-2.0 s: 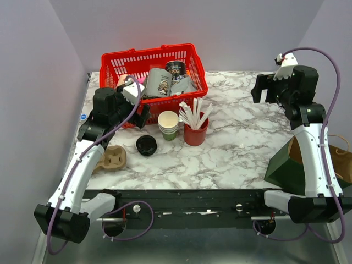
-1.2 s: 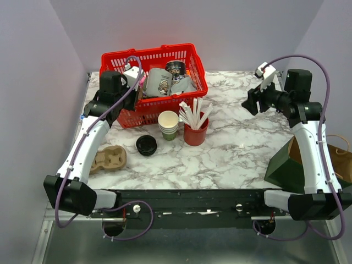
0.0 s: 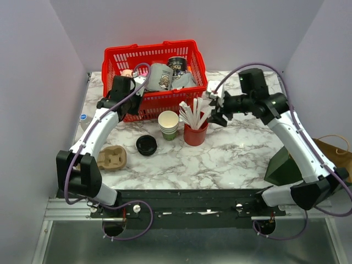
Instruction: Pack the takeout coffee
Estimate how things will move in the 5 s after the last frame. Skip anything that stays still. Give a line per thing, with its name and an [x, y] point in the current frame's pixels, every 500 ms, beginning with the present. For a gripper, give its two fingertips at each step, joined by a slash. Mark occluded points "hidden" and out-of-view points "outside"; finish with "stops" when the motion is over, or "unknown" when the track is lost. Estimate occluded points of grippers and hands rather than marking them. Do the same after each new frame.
stack of green paper cups: [168, 126] [168, 126] [168, 126] [168, 126] [168, 126] [167, 124] [164, 121] [163, 118] [165, 120] stops
green paper cup: [168, 122] [168, 122] [168, 122] [168, 122] [168, 122] [167, 120] [164, 117] [163, 114] [165, 116] stops
robot's left gripper: [138, 109]/[138, 109] [127, 103]/[140, 108] [100, 106]/[117, 104] [99, 107]/[115, 105] [100, 107]/[116, 105] [101, 110]/[117, 107] [118, 128]/[131, 125] [130, 129]/[141, 125] [142, 126]/[150, 122] [150, 120]/[158, 116] [152, 119]/[160, 114]
robot's right gripper: [207, 120]/[209, 105] [168, 128]/[164, 114] [164, 130]/[162, 121] [167, 132]/[166, 125] [168, 132]/[167, 128] [168, 129]/[168, 129] [165, 122]/[165, 122] [165, 116]/[165, 116] stops

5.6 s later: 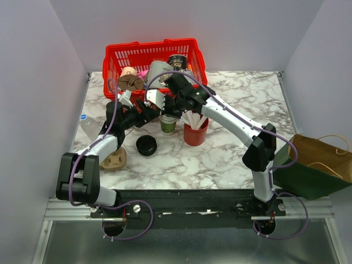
green paper cup: [168, 117] [168, 114] [166, 104] [172, 112] [189, 149] [189, 158] [189, 165] stops
robot's left gripper: [152, 117]/[160, 112] [152, 118]/[160, 113] [150, 118]/[159, 114] [137, 111]/[149, 112] [131, 129]/[144, 138] [128, 137]/[140, 147] [128, 138]/[139, 149] [136, 143]/[143, 158] [145, 145]/[148, 154] [146, 144]/[150, 152] [149, 146]/[152, 153]
robot's right gripper: [166, 116]/[166, 116] [165, 114]/[165, 114] [163, 106]/[163, 106] [175, 104]/[175, 104] [190, 151]/[190, 151] [192, 164]/[192, 164] [193, 172]/[193, 172] [199, 175]/[195, 166] [216, 119]/[222, 109] [213, 124]/[221, 114] [211, 124]/[219, 114]

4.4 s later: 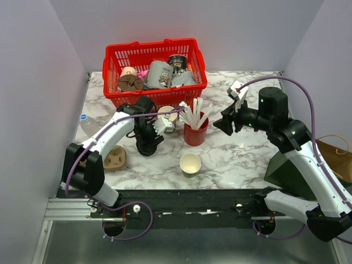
black cup lid: [146, 145] [146, 145] [146, 145] [146, 145] [147, 143] [156, 142] [178, 163] [178, 189] [178, 196] stops
robot's left gripper: [147, 144]/[151, 153] [148, 146]/[151, 153] [151, 149]/[152, 152] [151, 151]/[151, 151] [151, 151]/[151, 151] [161, 145]/[161, 145] [181, 164]/[181, 164] [187, 158]/[187, 158] [158, 132]/[166, 140] [135, 124]/[151, 131] [123, 123]/[140, 127]
robot's right gripper: [213, 123]/[221, 113] [211, 124]/[219, 114] [211, 124]/[219, 114] [212, 124]/[219, 114] [212, 124]/[219, 114] [210, 126]/[218, 114] [204, 145]/[210, 133] [205, 155]/[209, 141] [200, 189]/[189, 168] [178, 195]/[163, 179] [187, 200]/[172, 186]

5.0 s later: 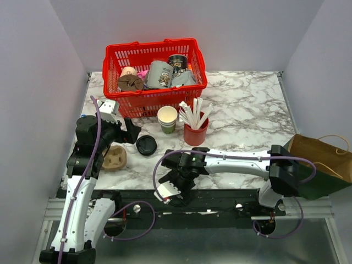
black cup lid: [178, 196] [178, 196] hidden hidden hidden hidden hidden hidden [190, 163] stops
robot's left gripper: [123, 123]/[140, 127] [126, 128]/[143, 132] [126, 129]/[143, 133] [126, 129]/[143, 133] [126, 130]/[143, 134] [126, 130]/[142, 134] [126, 125]/[142, 129] [125, 123]/[142, 127] [127, 126]/[143, 130] [128, 128]/[143, 132] [128, 129]/[143, 133]
robot's right gripper: [187, 201]/[172, 186] [184, 201]/[169, 187] [185, 202]/[170, 188] [185, 202]/[170, 189] [185, 203]/[171, 191] [184, 202]/[171, 190] [167, 190]/[154, 176] [186, 170]/[177, 153] [195, 170]/[187, 154] stops

